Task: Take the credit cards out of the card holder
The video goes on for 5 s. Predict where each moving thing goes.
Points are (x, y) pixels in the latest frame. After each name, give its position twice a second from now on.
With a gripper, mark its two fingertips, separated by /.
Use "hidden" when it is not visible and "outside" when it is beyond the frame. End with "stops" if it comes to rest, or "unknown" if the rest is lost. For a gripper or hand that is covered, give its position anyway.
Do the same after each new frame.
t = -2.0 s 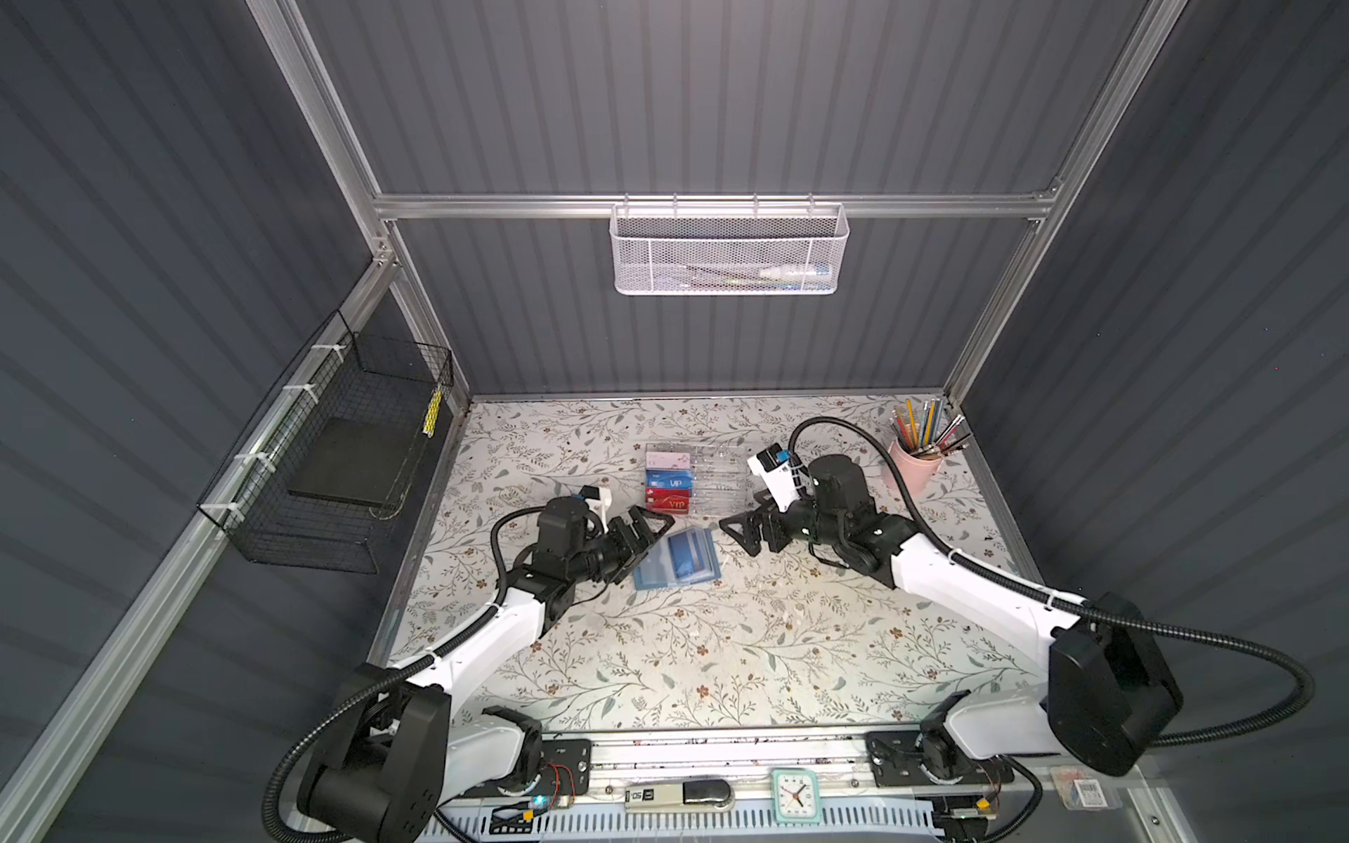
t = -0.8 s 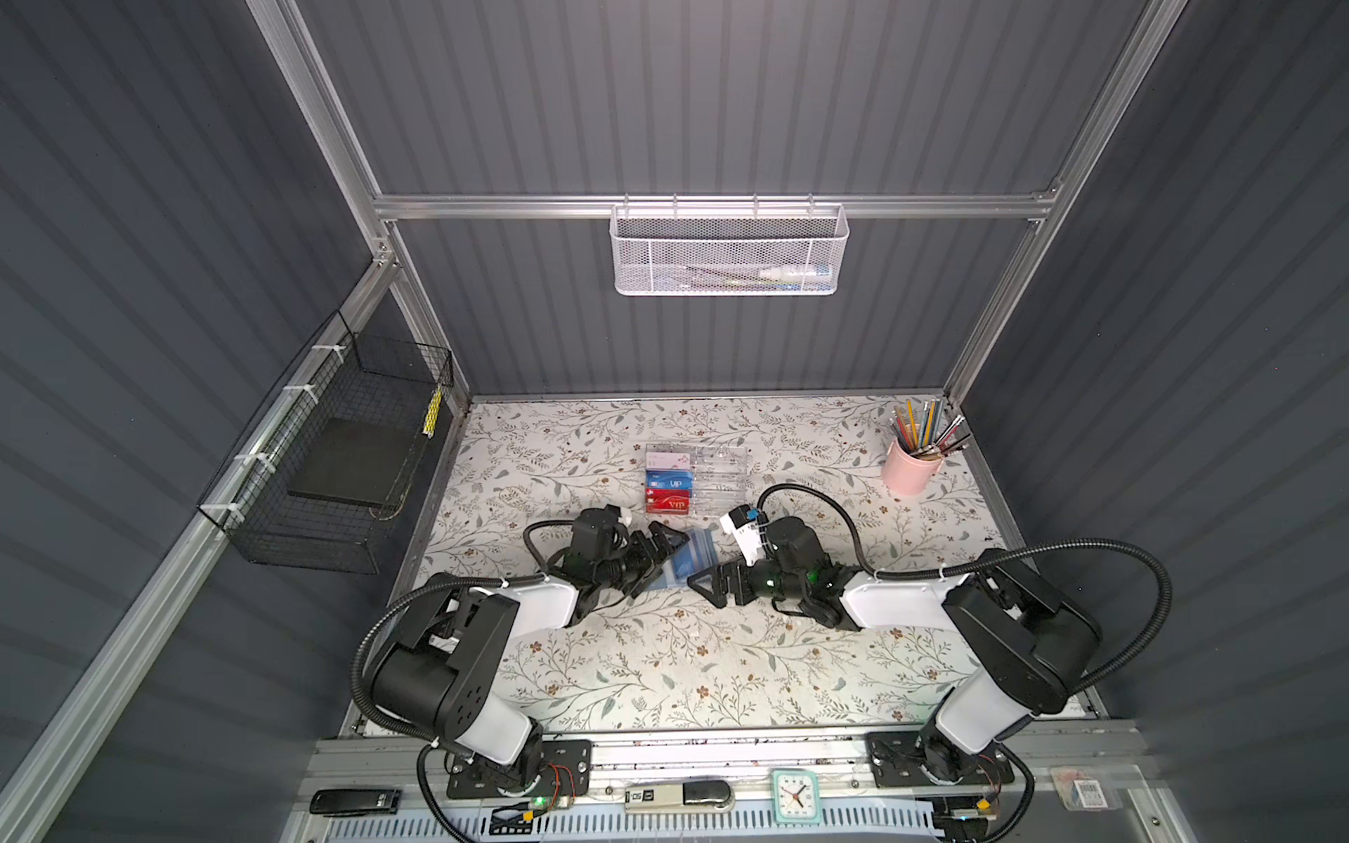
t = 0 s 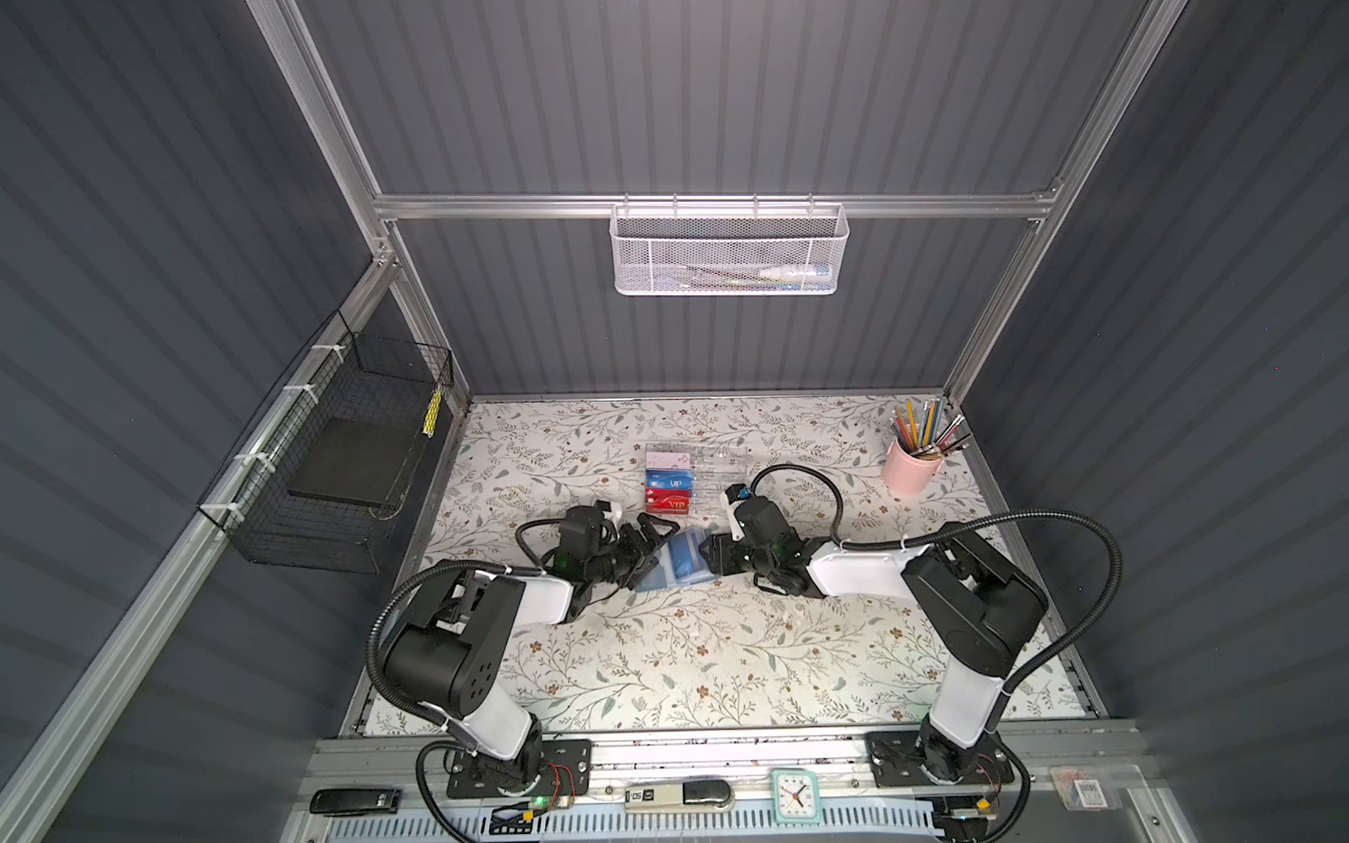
robot's right gripper: (699, 550)/(723, 546) (699, 551)/(718, 549) (699, 549)/(713, 548) (699, 548)/(707, 547) (697, 546)/(701, 546) (698, 545)/(700, 545) (698, 546)/(700, 546) (694, 551)/(696, 551) stops

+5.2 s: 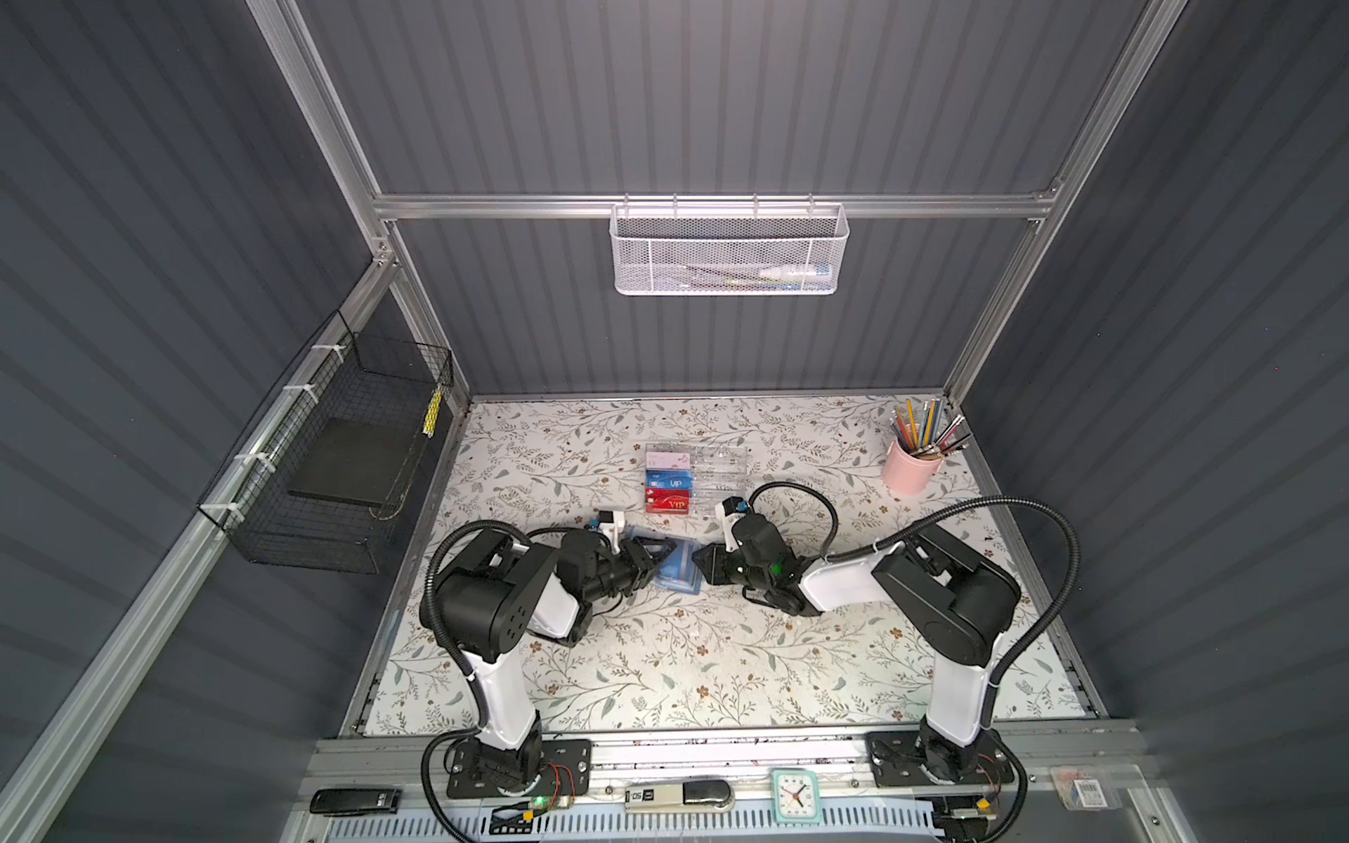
robot's left gripper: (671, 555)/(676, 545) (671, 558)/(677, 549) (672, 562)/(679, 552) (676, 564)/(682, 555) (676, 565)/(682, 556) (672, 565)/(678, 557) (667, 565)/(672, 557) (662, 564)/(667, 556) (654, 564)/(658, 556) stops

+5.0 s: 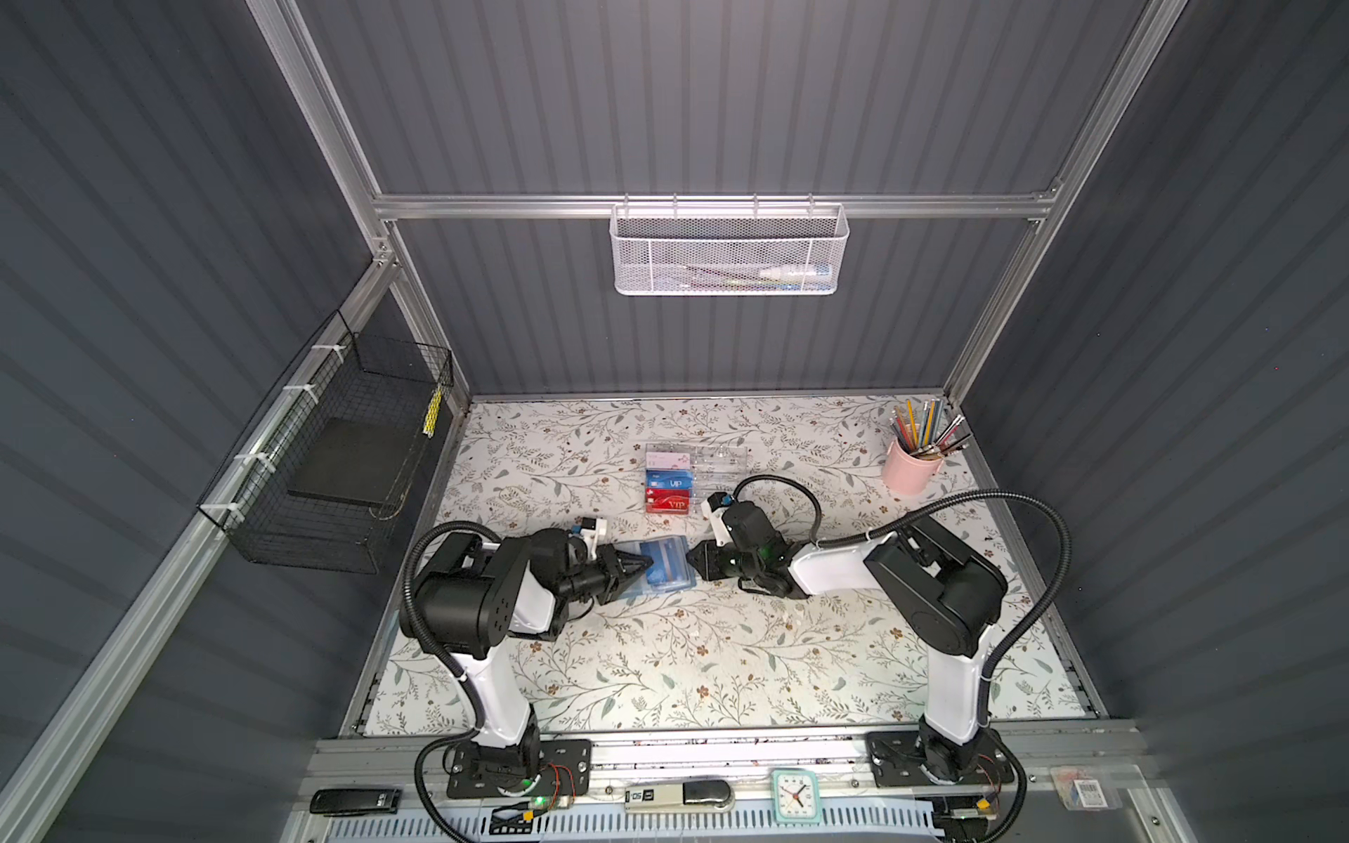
blue credit card: (651, 567) (647, 564) (638, 552) (637, 537) (672, 512) (687, 500) (692, 497) (698, 502) (708, 512) (717, 522) (718, 529)
robot's left gripper: (651, 563)/(651, 561) (649, 562)/(649, 561) (631, 555)/(632, 554) (628, 535)/(628, 535) (668, 513)/(669, 513) (684, 498)/(684, 498) (687, 498)/(687, 498) (685, 502)/(688, 500) (666, 519)/(690, 501) (662, 515)/(697, 490) (686, 528)/(720, 503)
robot's right gripper: (686, 560)/(694, 558) (686, 560)/(694, 559) (686, 560)/(694, 559) (692, 564)/(706, 561) (696, 532)/(715, 532) (703, 518)/(716, 522) (700, 518)/(705, 521) (705, 519)/(706, 519) (718, 521)/(719, 521) (734, 542)/(736, 541) (732, 549)/(733, 548)

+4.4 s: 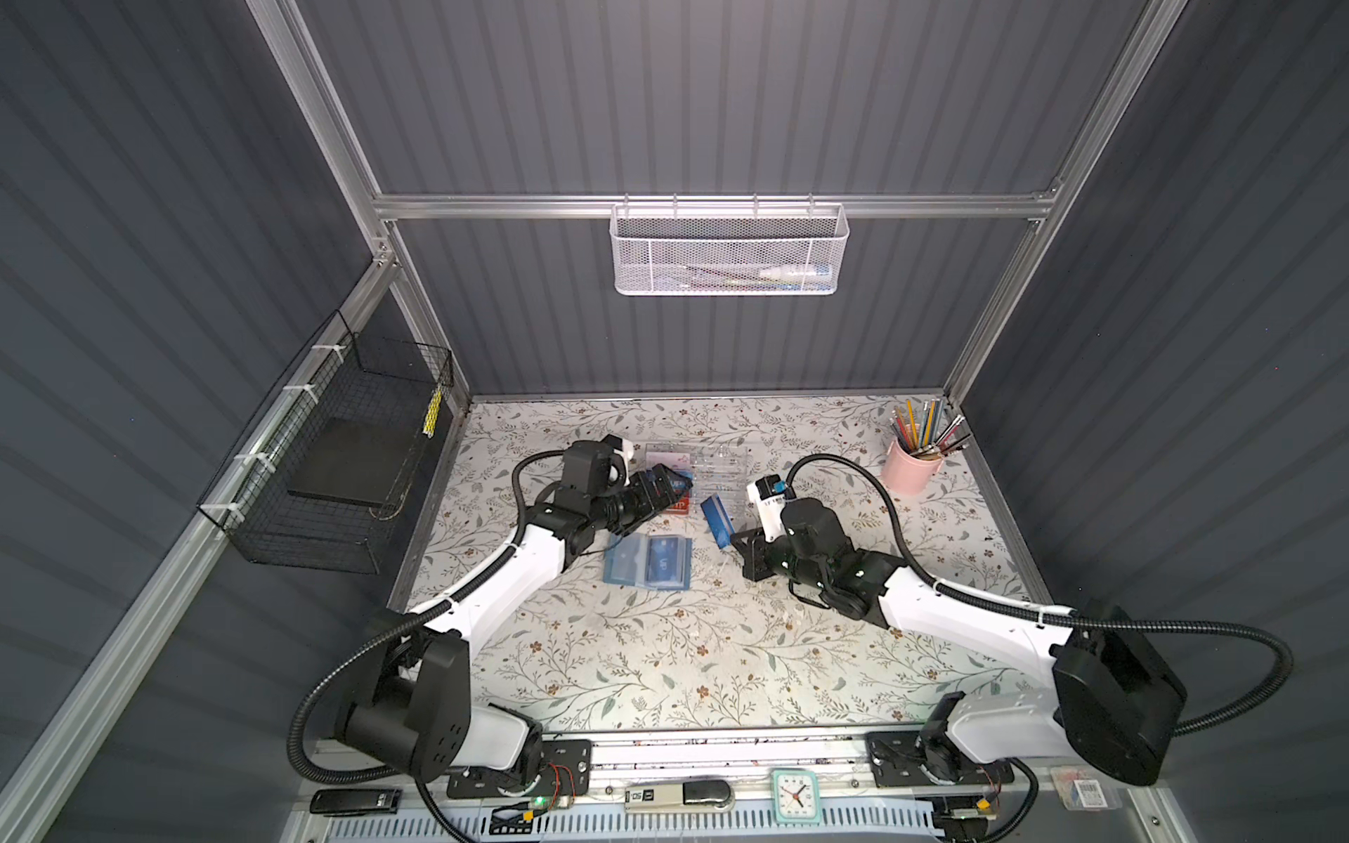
blue credit card: (717, 521) (718, 527) (719, 534) (722, 537) (721, 539) (707, 525) (676, 504) (670, 485) stops
robot's left gripper: (658, 508)/(692, 485) (683, 527)/(719, 501) (700, 523)/(717, 511) (712, 518)/(718, 515) (717, 521)/(717, 520) (711, 497)/(712, 497) (686, 480)/(687, 480) (680, 462)/(680, 463) (686, 478)/(686, 479) stops
robot's right gripper: (732, 538)/(734, 538) (733, 549)/(734, 548) (729, 553)/(731, 552) (727, 554)/(729, 553) (723, 558)/(734, 551) (733, 554)/(765, 537) (749, 545)/(799, 523) (750, 520)/(797, 502) (752, 502)/(795, 488) (767, 497)/(808, 490) (769, 498)/(808, 493)

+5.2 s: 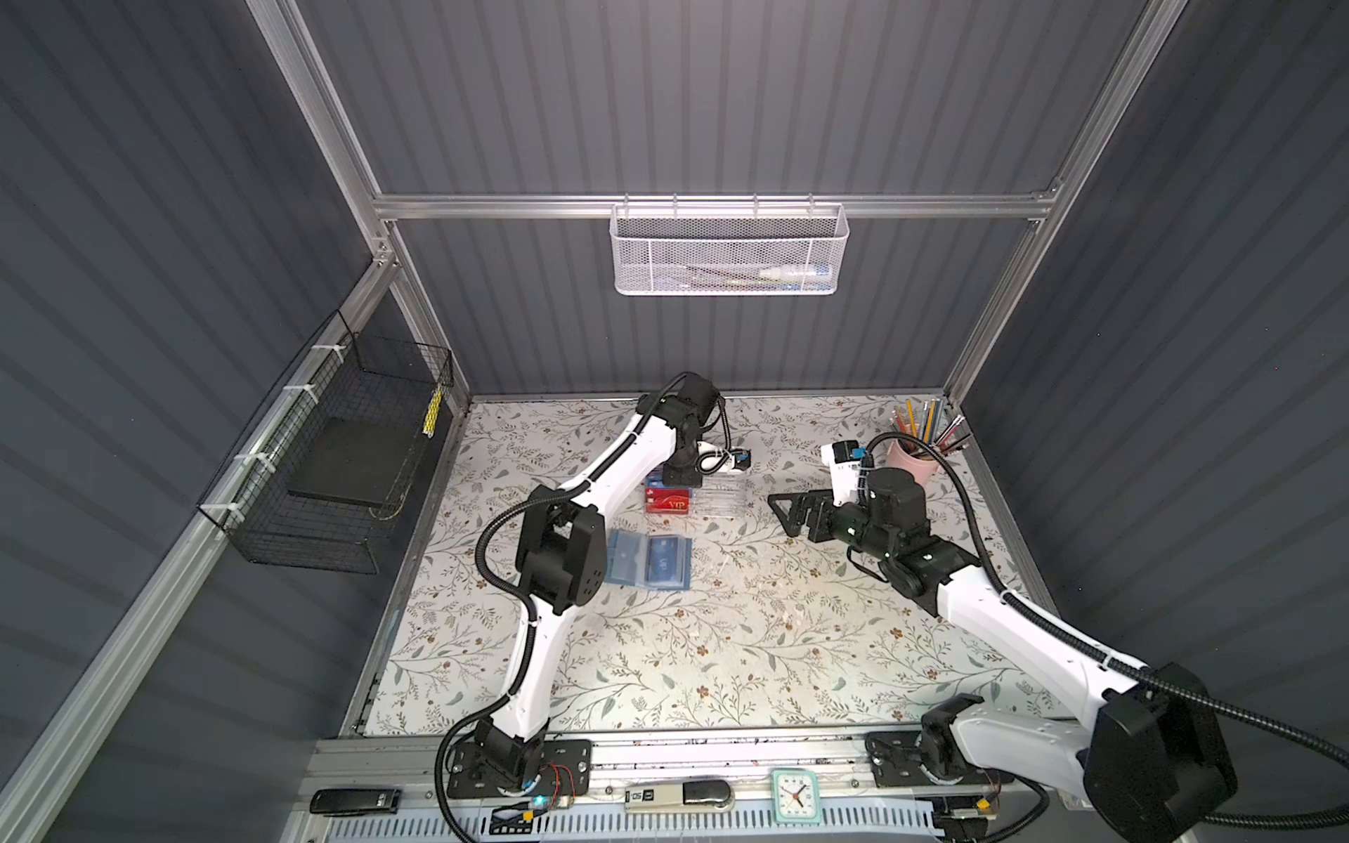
robot's left gripper: (690, 475)/(690, 476) (688, 485)/(688, 486) (690, 484)/(690, 485) (690, 479)/(690, 483) (693, 458)/(692, 464) (648, 413)/(677, 457) (600, 449)/(650, 449) (593, 507)/(630, 483) (605, 512)/(637, 487) stops
robot's right gripper: (770, 499)/(808, 494) (769, 499)/(806, 495) (767, 501)/(804, 497) (767, 501)/(804, 497) (767, 501)/(804, 497) (751, 511)/(787, 508) (689, 485)/(733, 468) (676, 496)/(717, 470) (676, 479)/(719, 457) (673, 478)/(716, 457) (677, 469)/(724, 449)

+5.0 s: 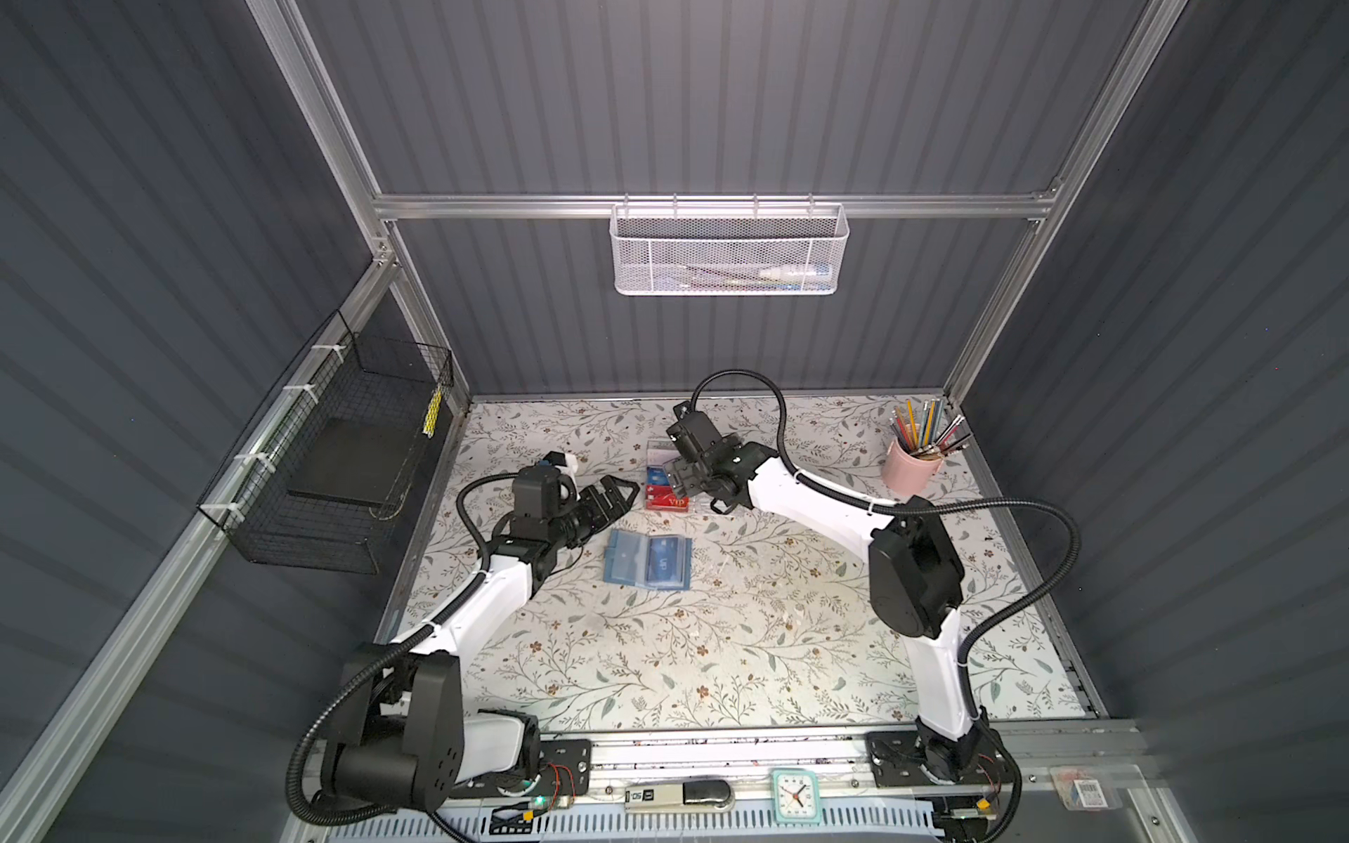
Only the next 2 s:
robot's left gripper: (604, 512)/(636, 487) (545, 492)/(593, 474) (503, 536)/(556, 524) (524, 520)/(574, 517) (519, 513)/(569, 509)
robot's right gripper: (677, 470)/(723, 450) (756, 473)/(809, 464) (866, 516)/(924, 523) (885, 510)/(941, 519) (893, 495)/(947, 507)

